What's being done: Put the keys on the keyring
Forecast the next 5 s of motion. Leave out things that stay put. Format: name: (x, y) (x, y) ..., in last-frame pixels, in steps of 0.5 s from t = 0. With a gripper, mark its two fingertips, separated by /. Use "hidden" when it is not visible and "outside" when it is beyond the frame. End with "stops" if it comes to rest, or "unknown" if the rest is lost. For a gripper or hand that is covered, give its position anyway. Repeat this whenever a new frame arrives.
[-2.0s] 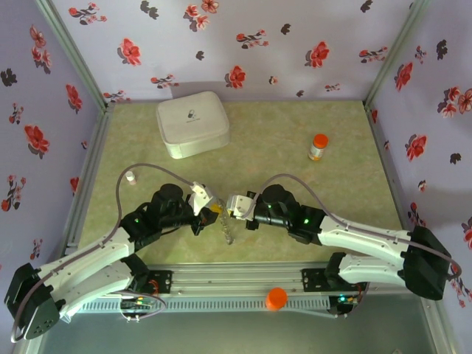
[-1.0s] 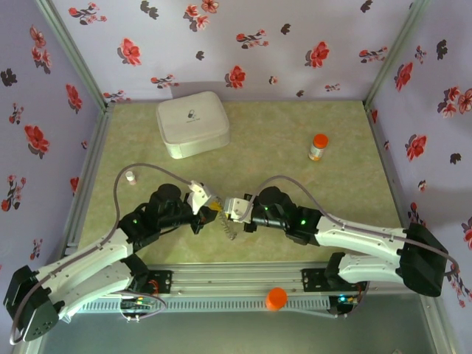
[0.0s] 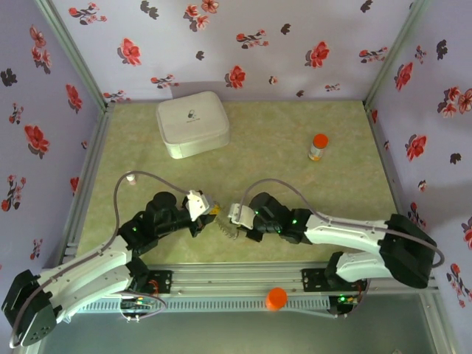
robot's right gripper: (238, 222)/(239, 222) (239, 217)/(242, 208) (229, 215)/(231, 207) (227, 212)/(227, 212) (225, 213)/(226, 213) (226, 214)/(227, 207) (230, 214)/(232, 206) (228, 216)/(229, 210) (226, 214)/(227, 214) (226, 216)/(226, 216) (231, 210)/(236, 198)

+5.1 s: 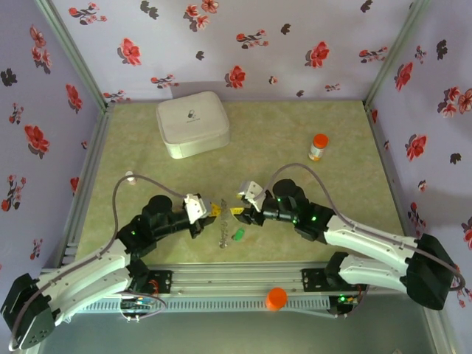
large metal keyring with clips: (223, 223) (210, 209) (209, 209) (210, 210) (211, 213) (212, 213) (214, 213) (214, 215) (211, 213) (215, 217) (219, 221)
key with green tag: (237, 235) (237, 235) (237, 235) hidden hidden hidden hidden hidden hidden hidden (231, 220)
robot's left gripper: (221, 210)/(221, 210) (208, 199)/(208, 199) (203, 197)/(203, 197) (203, 199)/(203, 199) (206, 201)/(206, 201) (207, 201)/(207, 201) (208, 202)/(208, 202) (209, 202)/(209, 202) (209, 203)/(209, 203) (211, 204)/(211, 204) (215, 211)/(215, 211)
robot's right gripper: (232, 209)/(237, 196) (241, 207)/(248, 202) (238, 241)/(245, 235) (243, 245)/(245, 238) (235, 242)/(237, 235) (234, 239)/(235, 234) (236, 240)/(237, 235) (237, 240)/(237, 237) (237, 238)/(237, 238) (238, 227)/(238, 227) (236, 215)/(237, 215)

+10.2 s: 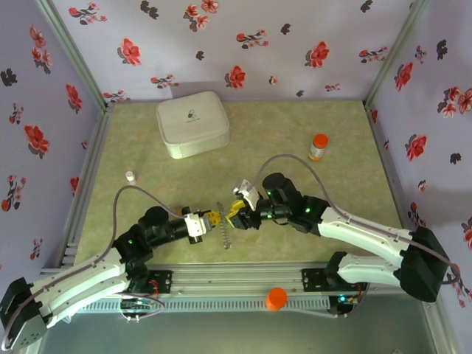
robot's left gripper: (220, 216)/(220, 216) (219, 214)/(219, 214) (219, 214)/(219, 214) (219, 214)/(219, 214) (220, 213)/(220, 213) (221, 212)/(221, 212) (224, 214)/(224, 214) (222, 210)/(225, 217) (228, 213)/(229, 217) (230, 218)/(230, 218) (228, 219)/(228, 219)

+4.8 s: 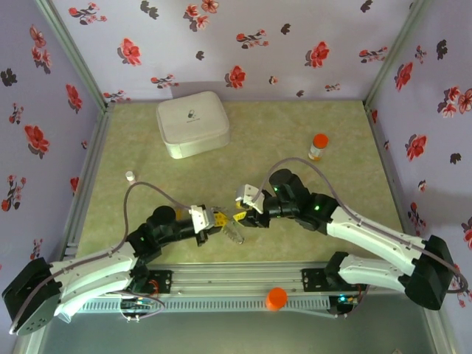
robot's right gripper: (235, 217)/(236, 208) (235, 219)/(236, 213) (235, 216)/(235, 216) (235, 218)/(236, 212) (234, 215)/(235, 210) (233, 215)/(233, 215) (234, 216)/(234, 215) (235, 220)/(236, 212) (239, 220)/(241, 211) (237, 218)/(237, 215) (238, 219)/(238, 219)

